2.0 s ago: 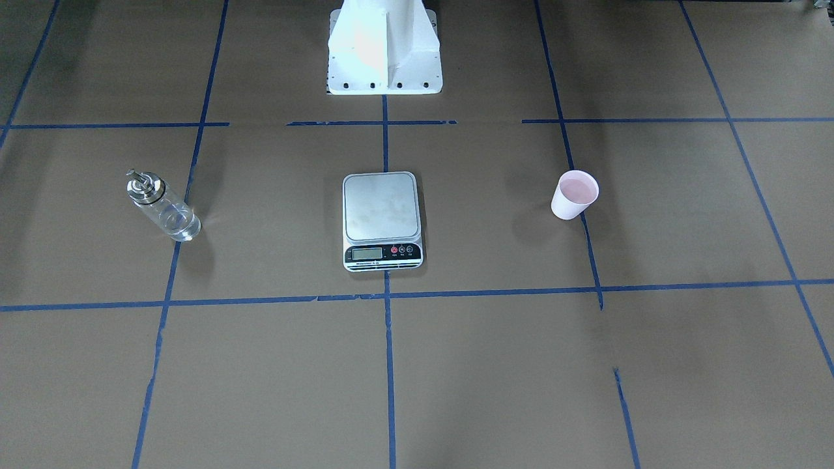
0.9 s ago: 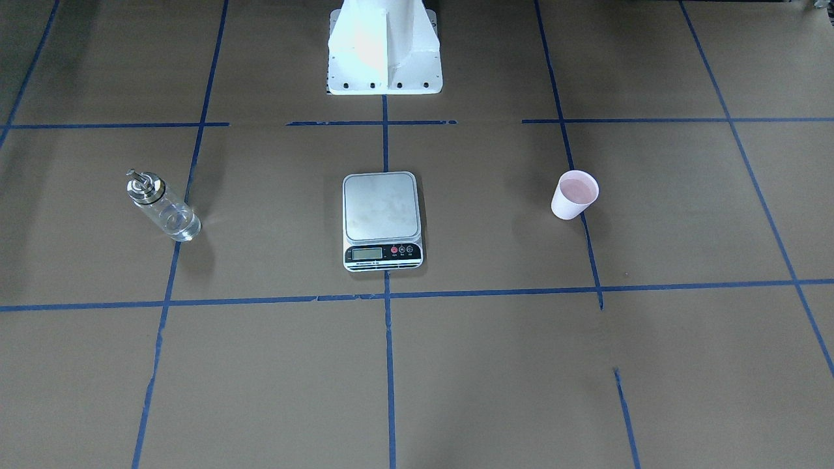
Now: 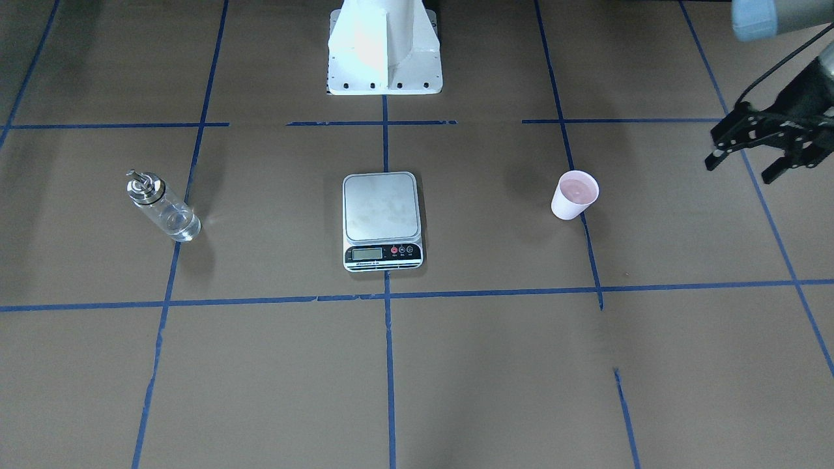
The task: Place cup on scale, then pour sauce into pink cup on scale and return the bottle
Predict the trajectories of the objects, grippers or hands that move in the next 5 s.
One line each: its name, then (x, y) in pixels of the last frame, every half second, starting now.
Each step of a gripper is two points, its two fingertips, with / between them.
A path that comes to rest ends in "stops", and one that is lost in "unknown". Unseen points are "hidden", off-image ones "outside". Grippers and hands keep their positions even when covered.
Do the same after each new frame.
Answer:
pink cup: (573, 195) (573, 195) (573, 195) (573, 195) (573, 195) (572, 193) (569, 190) (552, 181) (510, 160) (464, 161) (416, 177)
robot's left gripper: (766, 174)/(711, 162) (666, 171)/(621, 173) (626, 170)/(586, 179) (626, 175)/(587, 186) (621, 176)/(583, 186) (609, 177)/(578, 185) (590, 185)/(585, 186) (580, 169)/(579, 170) (535, 147)/(534, 148) (466, 139)/(464, 140) (410, 154)/(409, 155)

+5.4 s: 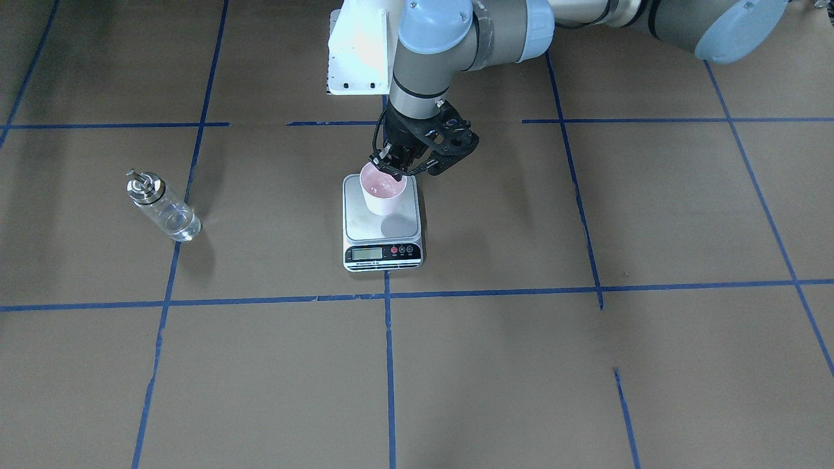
robot's left gripper: (398, 173)/(396, 174) (396, 174)/(394, 175) (396, 175)/(395, 176) (397, 177)/(394, 179) (407, 167)/(381, 184) (417, 147)/(377, 168) (464, 117)/(420, 132) (549, 109)/(499, 120) (639, 114)/(583, 122) (715, 121)/(653, 127) (727, 123)/(665, 128)
robot's right gripper: outside outside outside outside outside outside outside (5, 102)/outside (103, 97)/(48, 97) (137, 91)/(85, 101) (147, 118)/(94, 127)

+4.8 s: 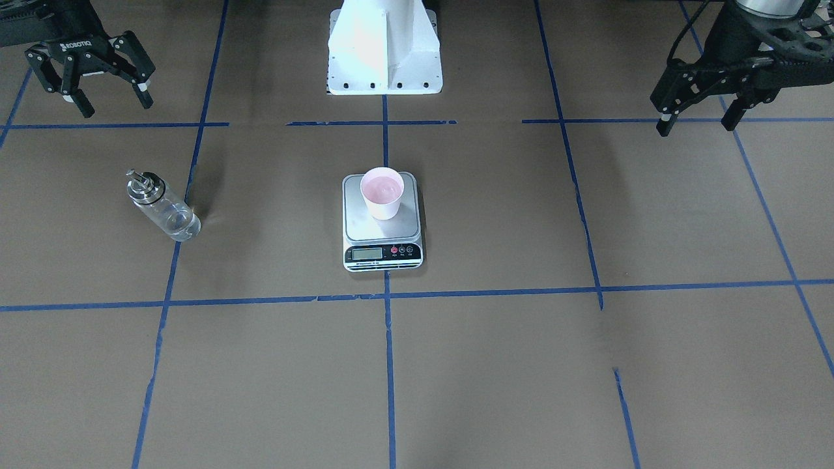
robot's left gripper: (725, 122)/(663, 128) (729, 123)/(666, 128) (804, 129)/(734, 130) outside outside outside stops
robot's right gripper: (147, 106)/(93, 115) (145, 136)/(92, 145) (149, 148)/(96, 155) (165, 161)/(113, 167) (178, 181)/(127, 185) (187, 191)/(137, 196) (193, 195)/(145, 200) (194, 197)/(145, 202) (201, 210)/(152, 215) (197, 215)/(147, 219) (195, 216)/(145, 221)

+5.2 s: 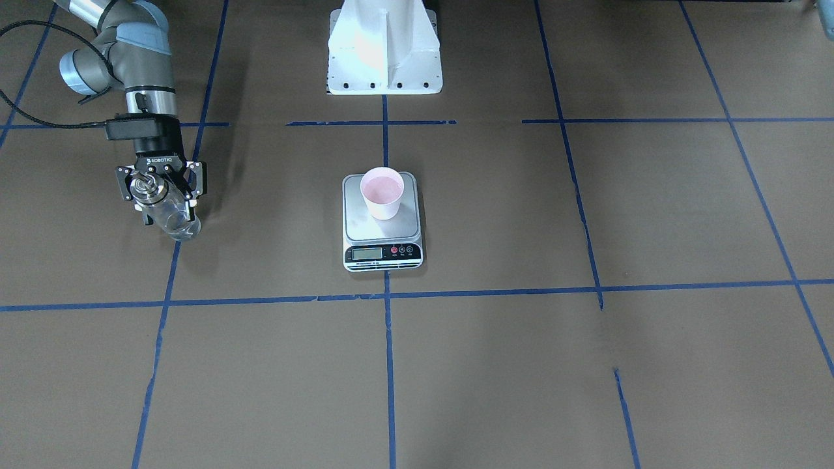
clear glass bottle with metal spout: (165, 208) (158, 208) (163, 197) (180, 188) (210, 186) (240, 185) (259, 183) (266, 181) (273, 179) (279, 181) (284, 186)
robot's right gripper: (193, 218)/(146, 222) (180, 223)/(144, 226) (176, 214)/(135, 217) (203, 209)/(158, 210) (229, 208)/(182, 207) (247, 206)/(202, 201) (284, 201)/(248, 193) (285, 201)/(257, 187) (275, 197)/(259, 178) (278, 205)/(268, 186) (285, 213)/(279, 194)

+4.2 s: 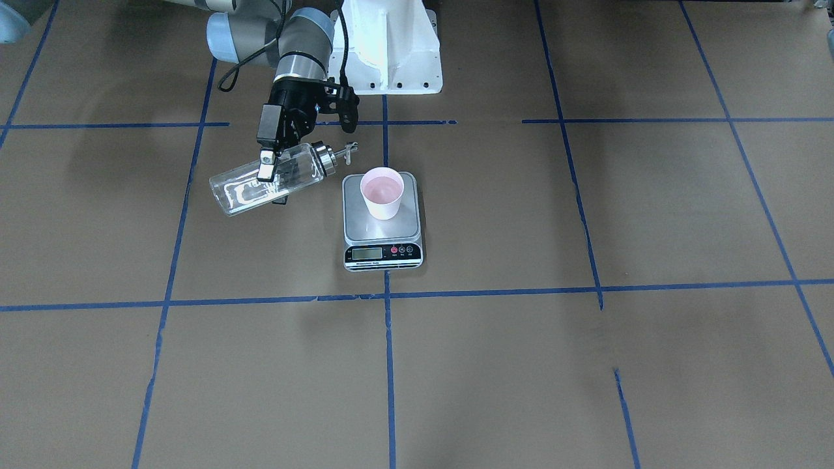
clear glass bottle with metal spout: (276, 179) (281, 183) (286, 187) (286, 185) (282, 178) (278, 172) (279, 165) (280, 164) (283, 168) (289, 177) (294, 183)
robot's right gripper: (275, 201)/(263, 181) (282, 209)/(273, 190) (283, 213)/(279, 193) (279, 208)/(281, 186) (272, 202)/(279, 178) (267, 197)/(278, 172) (267, 190)/(283, 165) (270, 187)/(280, 161) (274, 192)/(276, 166) (282, 202)/(277, 179) (296, 207)/(282, 189)

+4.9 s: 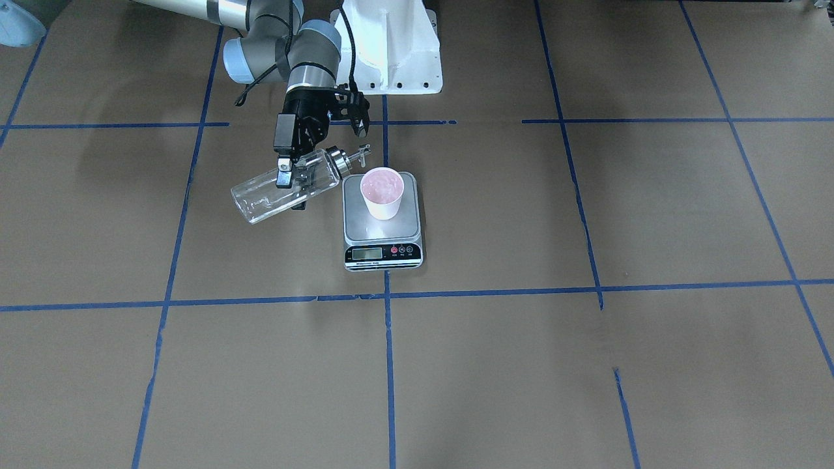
clear glass bottle with metal spout: (294, 184) (293, 179) (293, 175) (280, 172) (247, 181) (212, 199) (177, 217) (159, 225) (151, 228) stops
robot's right gripper: (294, 207)/(282, 187) (310, 205)/(286, 192) (319, 197)/(284, 190) (296, 194)/(256, 190) (267, 201)/(225, 200) (219, 228)/(178, 227) (197, 239)/(161, 234) (169, 249)/(134, 241) (161, 251)/(127, 243) (164, 251)/(130, 243) (171, 248)/(137, 240)

